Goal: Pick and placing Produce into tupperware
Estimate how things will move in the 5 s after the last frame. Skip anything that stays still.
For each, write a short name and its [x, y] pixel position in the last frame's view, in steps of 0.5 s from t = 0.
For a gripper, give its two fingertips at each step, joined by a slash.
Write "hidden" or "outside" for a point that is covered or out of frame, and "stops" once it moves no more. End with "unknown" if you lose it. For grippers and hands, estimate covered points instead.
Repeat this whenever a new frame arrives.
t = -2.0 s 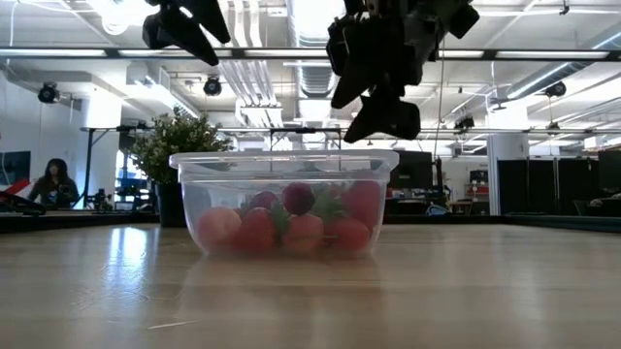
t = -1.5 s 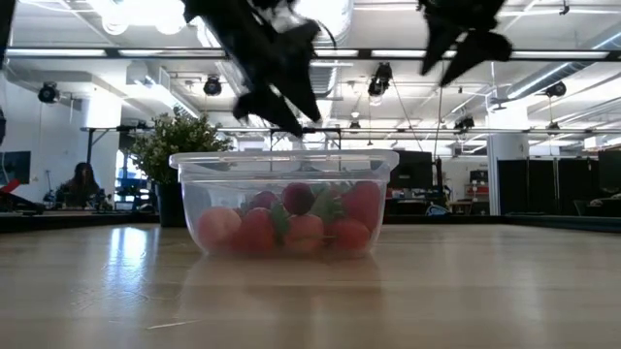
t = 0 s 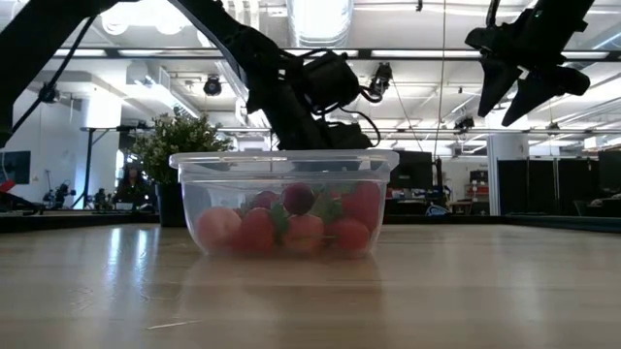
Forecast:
red strawberry: hidden hidden hidden hidden hidden hidden hidden hidden hidden [245, 97] [246, 149]
robot's left gripper: [344, 222]/[359, 219] [357, 210]/[364, 212] [364, 207]/[362, 213] [367, 191]/[368, 188] [366, 181]/[364, 178] [365, 202]/[355, 209] [371, 219]/[361, 227] [363, 223]/[356, 228] [363, 174]/[360, 176] [290, 84]/[284, 72] [260, 168]/[259, 158]
robot's right gripper: [481, 118]/[503, 126] [481, 118]/[503, 126] [481, 118]/[503, 127] [482, 118]/[503, 127] [481, 120]/[503, 127] [481, 120]/[503, 128] [481, 120]/[503, 128] [481, 120]/[503, 128] [481, 120]/[503, 128] [488, 126]/[506, 134] [450, 134]/[466, 141]

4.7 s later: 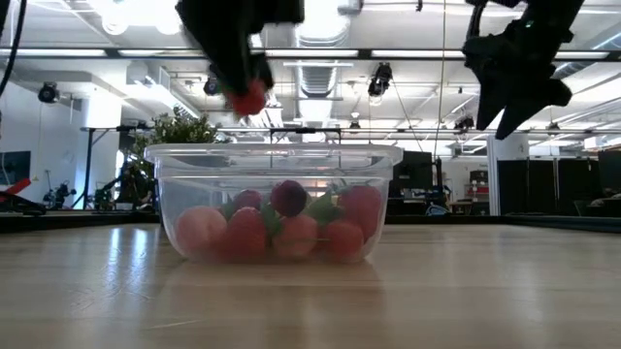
red strawberry: [245, 97] [247, 175] [247, 196] stops
small pink peach: hidden hidden hidden hidden hidden hidden hidden [356, 101] [346, 119] [337, 144] hidden
robot's left gripper: [257, 115]/[248, 101] [250, 168]/[247, 156] [215, 74]/[222, 48] [203, 56]/[212, 30] [200, 59]/[209, 34] [200, 59]/[209, 34] [200, 59]/[208, 35] [200, 59]/[208, 36] [194, 45]/[202, 21] [184, 26]/outside [182, 27]/outside
robot's right gripper: [481, 131]/[498, 139] [431, 133]/[446, 139] [392, 189]/[406, 195] [356, 208]/[370, 211] [356, 228]/[370, 228] [351, 227]/[365, 227] [355, 227]/[363, 227] [350, 159]/[357, 166] [337, 96]/[343, 116] [327, 146]/[336, 160] [310, 121]/[319, 141]

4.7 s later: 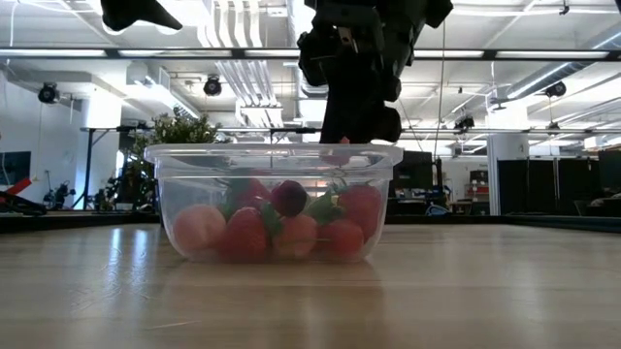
robot's left gripper: [182, 23]/outside [180, 29]/outside [183, 10]/outside outside [138, 17]/outside [151, 49]/[140, 20] [145, 101]/[145, 78] [151, 121]/[145, 104] [150, 106]/[130, 88] [152, 106]/[134, 85] [152, 104]/[135, 83]
robot's right gripper: [327, 148]/[335, 161] [288, 81]/[302, 115] outside outside/[410, 24] outside outside/[497, 9] [504, 26]/[482, 62] [518, 14]/[488, 50] [537, 19]/[497, 52] [529, 26]/[493, 57] [516, 34]/[487, 66]

